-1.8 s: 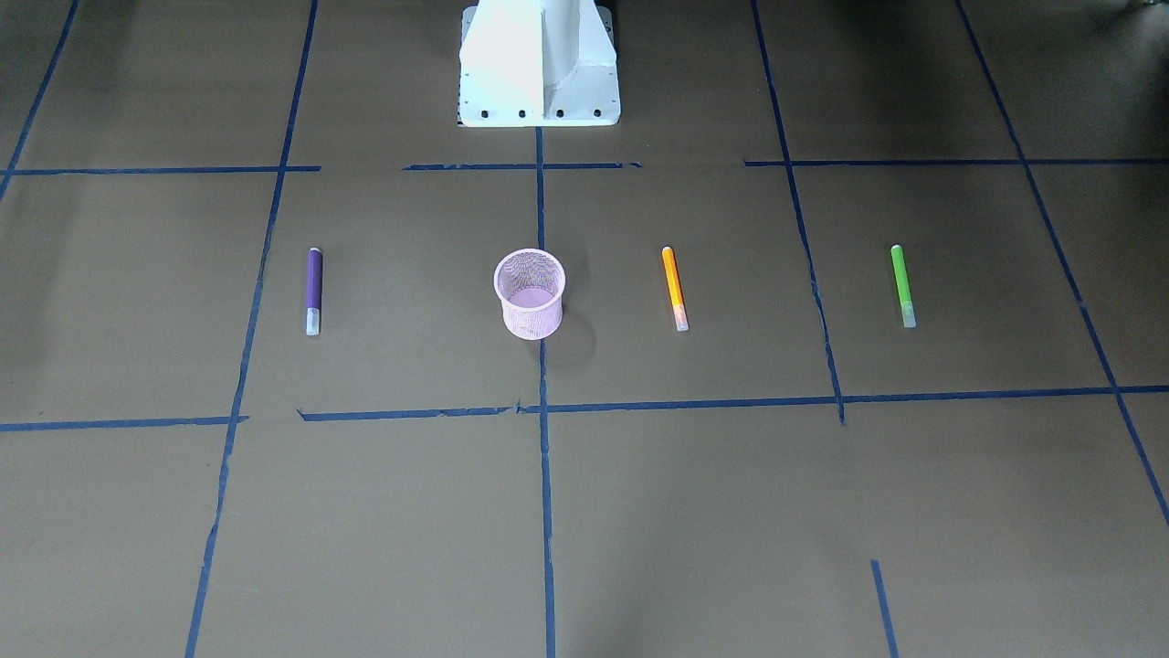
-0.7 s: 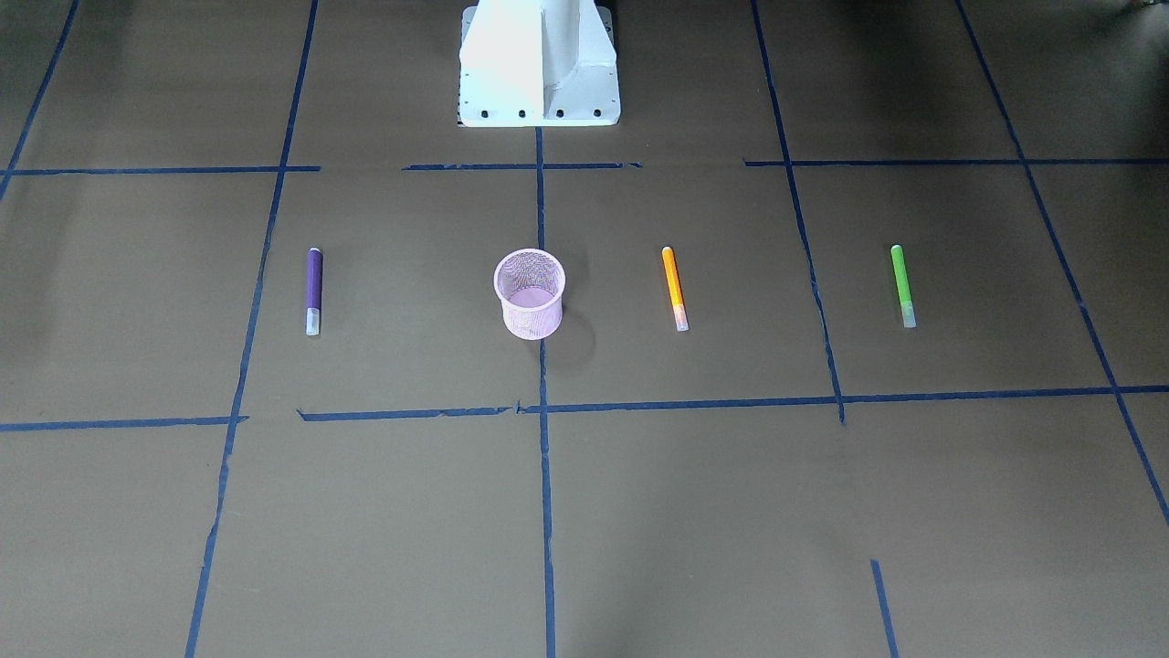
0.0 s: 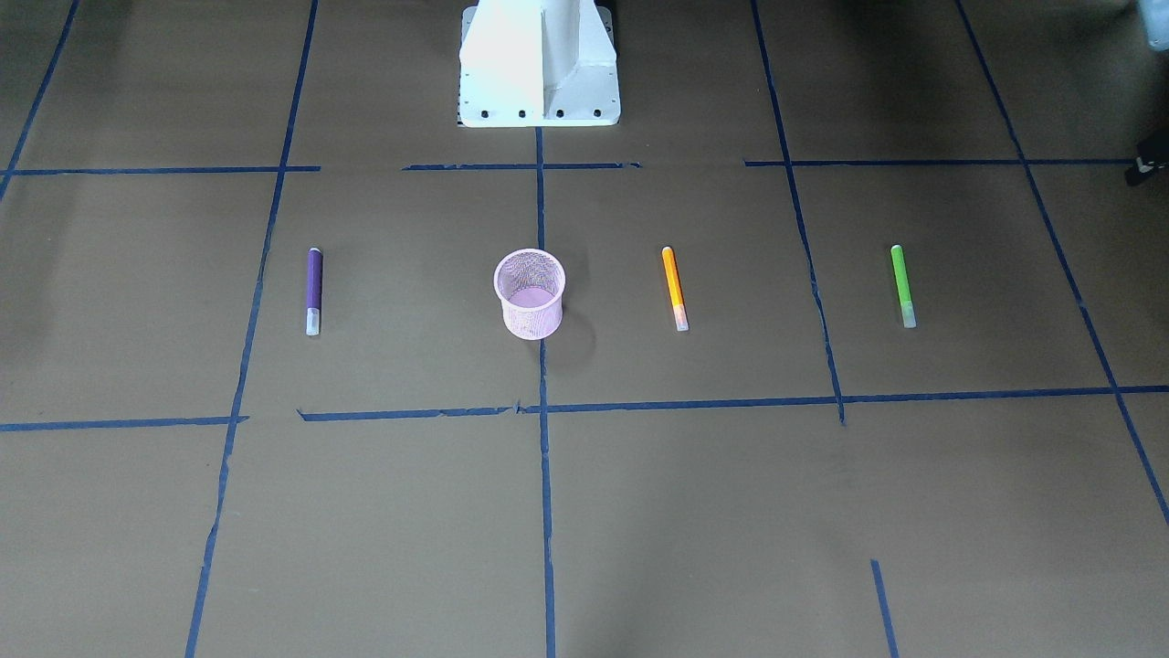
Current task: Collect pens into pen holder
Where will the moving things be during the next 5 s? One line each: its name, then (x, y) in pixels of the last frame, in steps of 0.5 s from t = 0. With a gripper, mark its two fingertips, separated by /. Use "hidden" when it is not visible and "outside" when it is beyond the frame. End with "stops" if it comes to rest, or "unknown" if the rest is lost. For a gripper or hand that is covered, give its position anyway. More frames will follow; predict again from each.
green highlighter pen: (902, 285) (902, 285) (902, 285) (902, 285) (902, 285) (902, 285) (901, 285) (901, 285) (831, 269) (760, 252) (691, 240)
robot's left gripper: outside/(1131, 181) (1080, 228)/(1017, 218) (995, 272)/(936, 260) (975, 294)/(916, 286) (940, 292)/(882, 289) (932, 300)/(880, 295) (924, 304)/(884, 301) (908, 304)/(890, 303) (876, 315)/(865, 313) (803, 301)/(791, 296) (675, 245)/(664, 236)

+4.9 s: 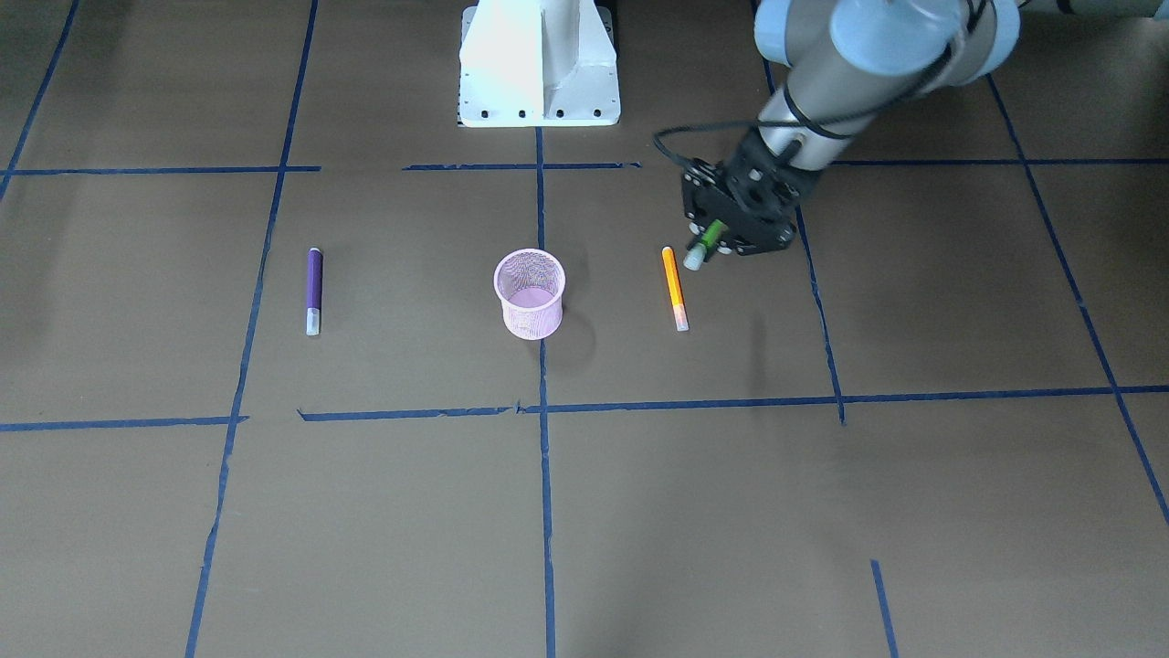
green highlighter pen: (709, 239) (647, 242) (586, 244) (525, 247) (524, 297) stops
robot's left gripper: (709, 259)/(698, 251) (613, 243)/(601, 233) (550, 225)/(537, 218) (525, 247)/(513, 241) (525, 259)/(502, 247) (547, 260)/(480, 224) (588, 299)/(515, 263) (716, 347)/(639, 321) (801, 356)/(723, 331) (812, 354)/(733, 329) (813, 354)/(734, 329)

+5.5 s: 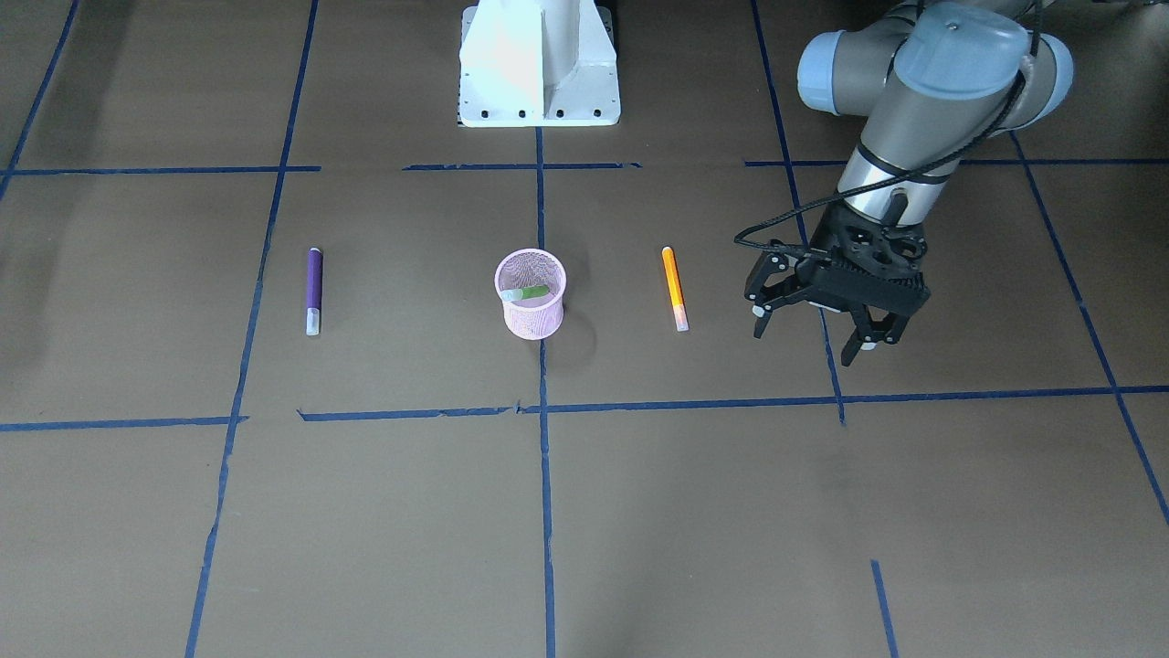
yellow highlighter pen: hidden hidden hidden (299, 293) (400, 255) (500, 217) (518, 244) (523, 276) (526, 298) stops
robot's left gripper: (839, 359)/(759, 334) (955, 361)/(874, 336) (1061, 342)/(982, 327) (1104, 335)/(1026, 330) (1112, 333)/(1034, 329) (1114, 332)/(1036, 329) (1114, 332)/(1035, 329) (1111, 331)/(1032, 327) (1086, 333)/(1009, 328) (910, 319)/(842, 310) (763, 278)/(699, 271)
robot's right gripper: outside outside (134, 346)/(120, 352) (318, 294)/(304, 302) (464, 236)/(450, 242) (508, 214)/(493, 220) (528, 243)/(514, 248) (538, 265)/(519, 271) (565, 231)/(493, 258) (507, 264)/(435, 289) (383, 292)/(305, 311)

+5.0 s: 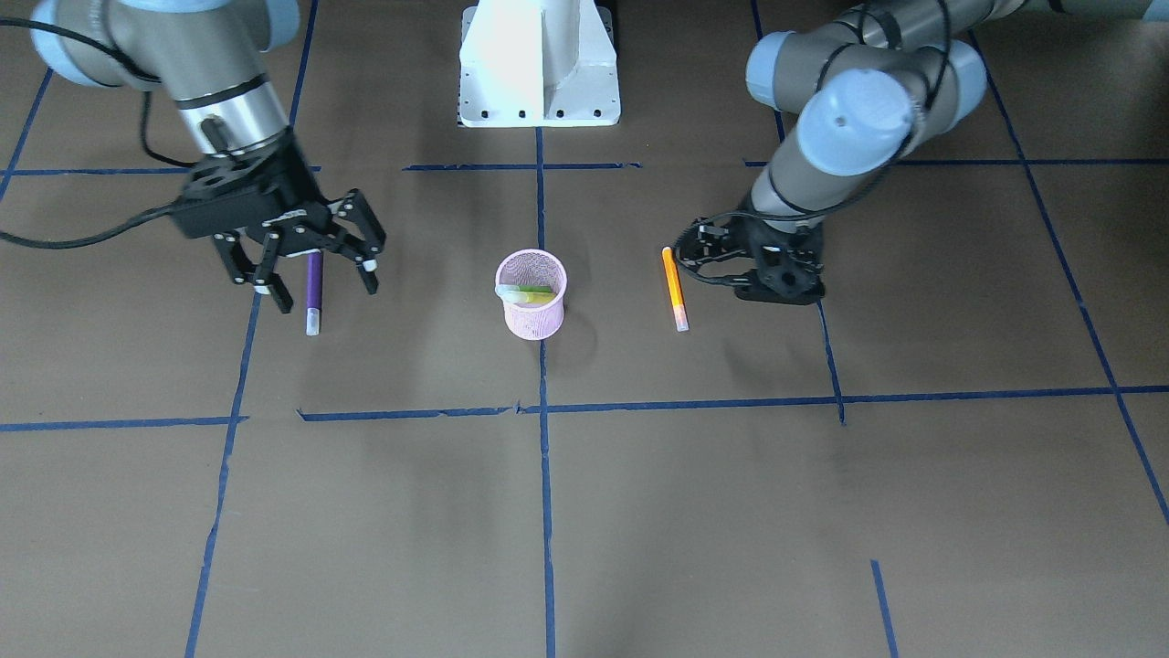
orange highlighter pen: (674, 289) (674, 289) (674, 289) (674, 289) (674, 289) (675, 289) (676, 289) (678, 289) (630, 280) (581, 272) (556, 264)
robot's left gripper: (760, 277)/(696, 270) (708, 275)/(652, 274) (704, 293)/(652, 290) (704, 299)/(660, 298) (705, 302)/(661, 302) (698, 306)/(661, 305) (690, 305)/(666, 305) (678, 305)/(667, 305) (645, 287)/(633, 284) (584, 282)/(572, 275) (534, 262)/(521, 256)
robot's right gripper: (376, 292)/(298, 311) (218, 281)/(137, 296) (157, 269)/(77, 283) (149, 270)/(69, 282) stops

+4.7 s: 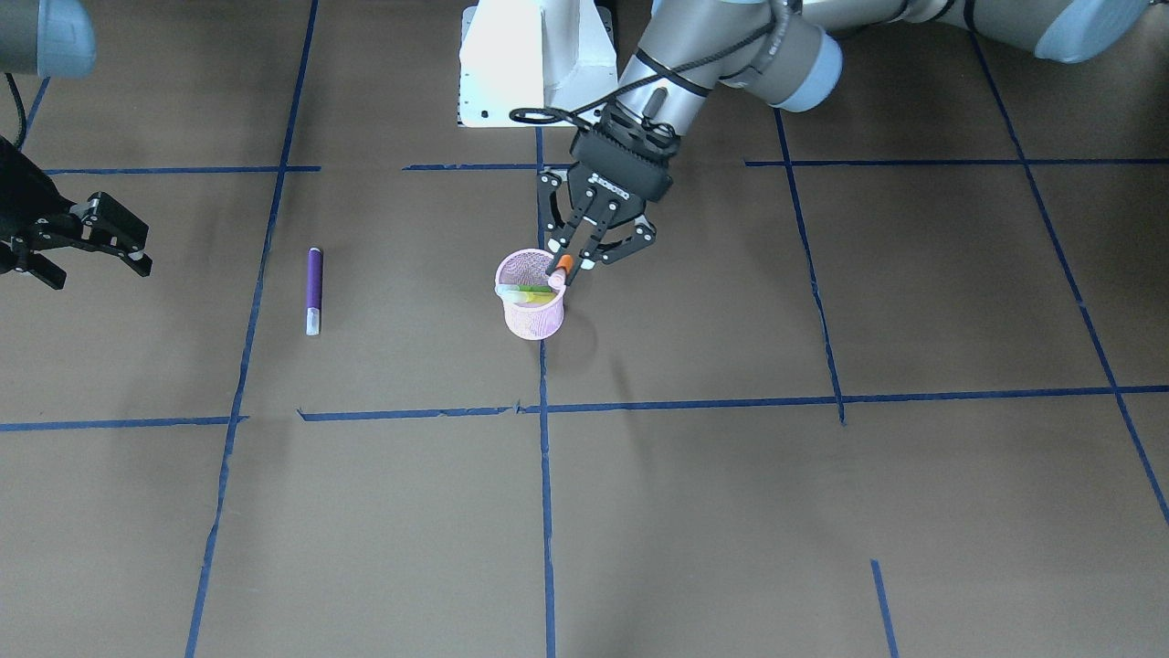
orange highlighter pen: (563, 269) (552, 262) (541, 255) (536, 276) (535, 300) stops
robot's left gripper: (562, 280)/(550, 273) (533, 254)/(520, 249) (542, 256)/(530, 251) (542, 261)/(523, 253) (563, 254)/(494, 222) (569, 250)/(503, 211) (607, 291)/(537, 260) (669, 323)/(598, 298) (680, 325)/(610, 302) stops
robot's right gripper: (147, 271)/(68, 283) (146, 272)/(67, 284) (145, 272)/(66, 283) (146, 271)/(67, 282) (155, 271)/(77, 281) (253, 278)/(181, 281) (320, 291)/(252, 295) (345, 308)/(282, 311) (340, 309)/(289, 310) stops

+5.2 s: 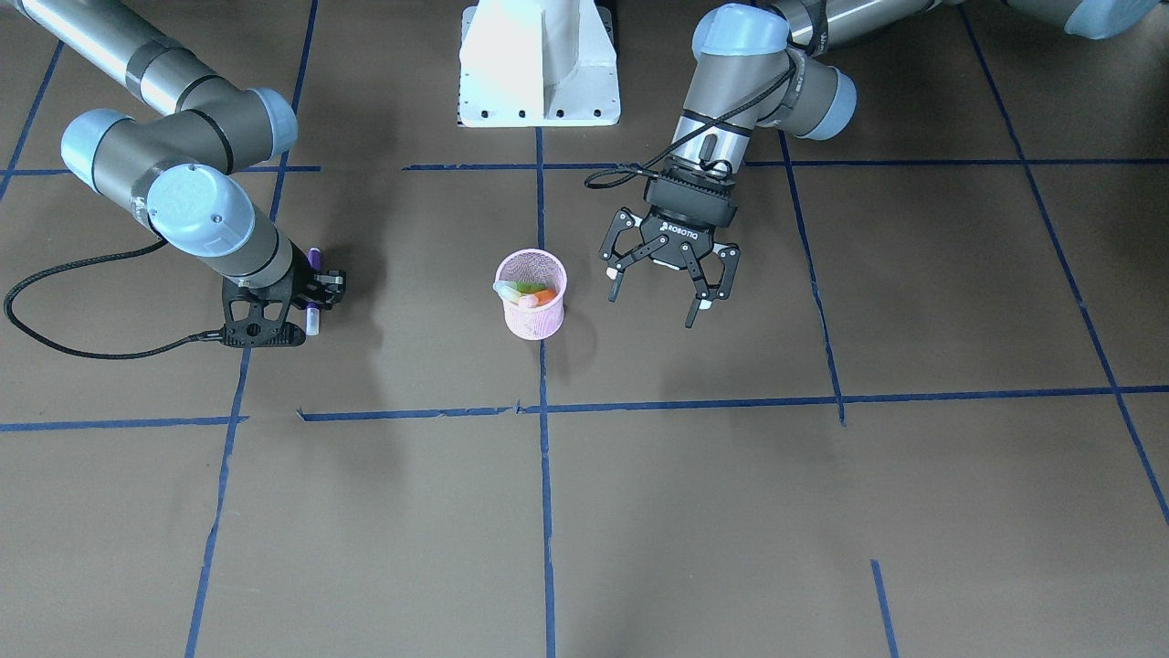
purple highlighter pen: (312, 291) (330, 284) (347, 278) (387, 269) (440, 259) (492, 249) (513, 249) (522, 273) (528, 291) stops
robot's left gripper: (684, 325)/(614, 302) (684, 323)/(614, 299) (693, 319)/(623, 295) (705, 321)/(636, 297) (761, 345)/(691, 323) (861, 360)/(789, 339) (899, 365)/(825, 343) (900, 364)/(826, 342) (905, 364)/(831, 342) (990, 353)/(910, 332) (1135, 314)/(1049, 305)
robot's right gripper: (333, 303)/(304, 303) (334, 296)/(322, 296) (351, 284)/(339, 285) (397, 272)/(384, 273) (470, 261)/(456, 262) (502, 252)/(488, 253) (520, 252)/(506, 253) (532, 262)/(518, 262) (552, 259)/(501, 261) (542, 238)/(466, 247) (443, 263)/(366, 271)

